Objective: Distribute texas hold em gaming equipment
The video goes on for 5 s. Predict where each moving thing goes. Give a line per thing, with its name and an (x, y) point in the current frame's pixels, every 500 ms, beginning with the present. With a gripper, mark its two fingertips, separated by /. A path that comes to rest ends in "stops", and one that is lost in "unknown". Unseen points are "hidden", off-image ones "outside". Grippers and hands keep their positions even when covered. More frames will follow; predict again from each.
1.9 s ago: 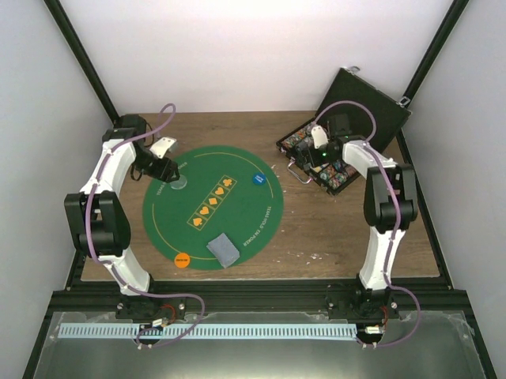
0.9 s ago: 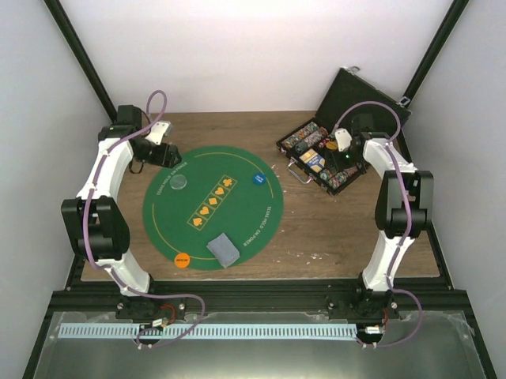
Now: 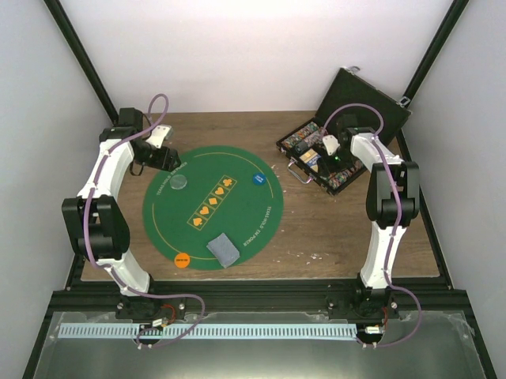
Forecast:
robot's left gripper: (160, 160)/(179, 164) (160, 161)/(179, 165) (160, 161)/(179, 165) (160, 161)/(179, 165) (161, 163)/(179, 166) (160, 163)/(179, 167) (160, 163)/(179, 167) (173, 154)/(190, 162) (226, 150)/(237, 174) (232, 145)/(241, 165) (239, 146)/(246, 163)
robot's right gripper: (320, 174)/(335, 169) (321, 174)/(335, 168) (322, 174)/(337, 168) (319, 176)/(331, 172) (318, 177)/(330, 172) (319, 177)/(327, 174) (322, 163)/(331, 160) (304, 141)/(312, 141) (253, 149)/(258, 151) (240, 159)/(244, 162) (237, 155)/(240, 158)

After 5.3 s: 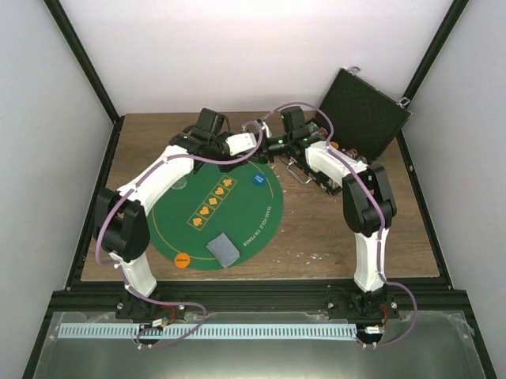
robot's left gripper: (241, 148)/(246, 162) (241, 150)/(245, 161) (236, 166)/(240, 176) (221, 189)/(226, 198) (192, 192)/(200, 198) (158, 228)/(167, 233) (157, 233)/(166, 238) stops
robot's right gripper: (235, 153)/(239, 157) (235, 153)/(239, 157) (233, 166)/(239, 172) (235, 180)/(243, 187) (239, 178)/(249, 183) (211, 182)/(222, 177) (195, 204)/(204, 194) (196, 208)/(202, 195) (202, 207)/(206, 198) (205, 209)/(209, 200) (200, 209)/(206, 198)

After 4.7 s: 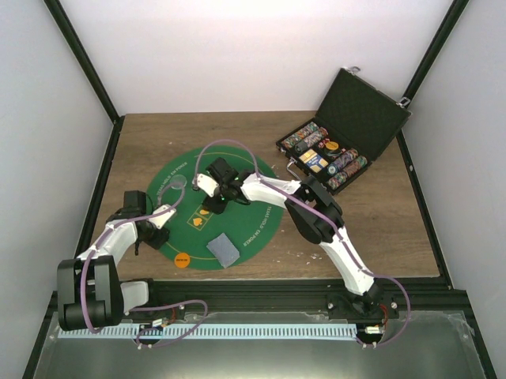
robot's left gripper: (158, 232)/(167, 238) (157, 231)/(168, 238) (156, 231)/(168, 238) (157, 232)/(168, 238) (157, 232)/(168, 238) (156, 231)/(168, 238) (156, 230)/(171, 238) (156, 225)/(173, 233) (150, 210)/(171, 219) (145, 237)/(165, 244) (144, 232)/(163, 239)
robot's right gripper: (204, 210)/(209, 200) (199, 208)/(205, 197) (201, 205)/(205, 198) (215, 207)/(218, 202) (248, 207)/(252, 203) (265, 204)/(271, 201) (268, 205)/(276, 200) (266, 199)/(275, 193) (268, 177)/(279, 171) (268, 183)/(278, 176) (268, 183)/(278, 176)

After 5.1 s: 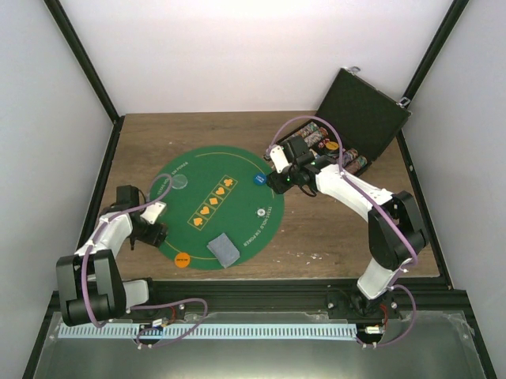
robot's left gripper: (146, 231)/(164, 238) (149, 234)/(164, 241) (152, 237)/(161, 242) (149, 243)/(158, 248) (186, 192)/(193, 201) (228, 185)/(233, 195) (232, 186)/(238, 195) (233, 185)/(238, 195) (232, 186)/(238, 195) (232, 185)/(238, 195) (232, 181)/(240, 197)
robot's right gripper: (268, 183)/(278, 176) (268, 183)/(279, 176) (269, 183)/(279, 176) (269, 183)/(279, 176) (266, 172)/(276, 167) (253, 167)/(258, 167) (240, 182)/(243, 184) (236, 186)/(239, 188) (233, 186)/(236, 188) stops

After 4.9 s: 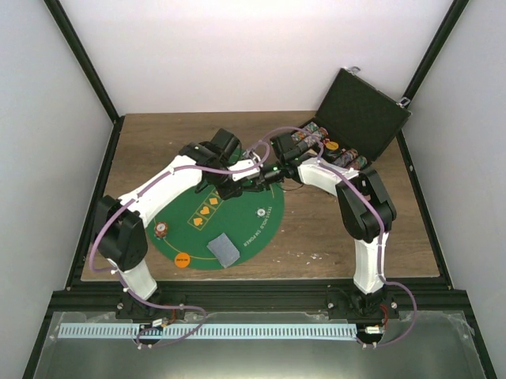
purple and white poker chip: hidden (256, 182) (260, 189) (264, 197) (265, 201) (266, 202) (266, 202) (269, 200) (270, 196) stops
robot's left gripper: (234, 184)/(239, 194) (211, 173)/(227, 193) (161, 181)/(184, 191) (155, 206)/(170, 211) (165, 217)/(171, 219) (162, 219)/(168, 222) (160, 223)/(166, 226) (163, 200)/(170, 203) (164, 192)/(171, 194) (163, 191)/(171, 194) (160, 189)/(174, 193)
robot's right gripper: (234, 190)/(234, 190) (253, 181)/(253, 181) (262, 195)/(263, 195) (264, 197)/(264, 197) (265, 202)/(265, 202) (265, 202)/(265, 202) (265, 202)/(265, 202) (268, 200)/(269, 200) (268, 190)/(268, 190) (263, 189)/(273, 190) (283, 158)/(306, 154)

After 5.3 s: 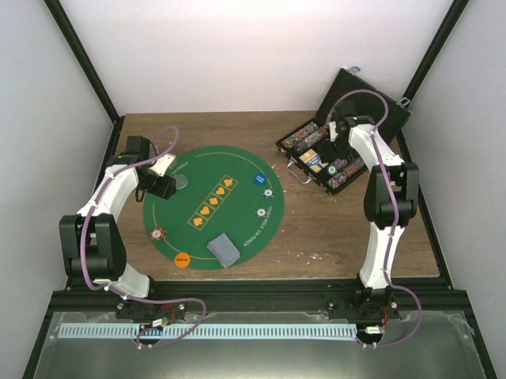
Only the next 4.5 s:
robot's right gripper: (321, 159)/(344, 155) (329, 178)/(352, 173) (325, 187)/(339, 178) (328, 184)/(340, 175) (332, 184)/(341, 177) (331, 183)/(339, 178) (330, 184)/(340, 177) (329, 184)/(341, 177) (326, 184)/(336, 177) (325, 185)/(337, 177)

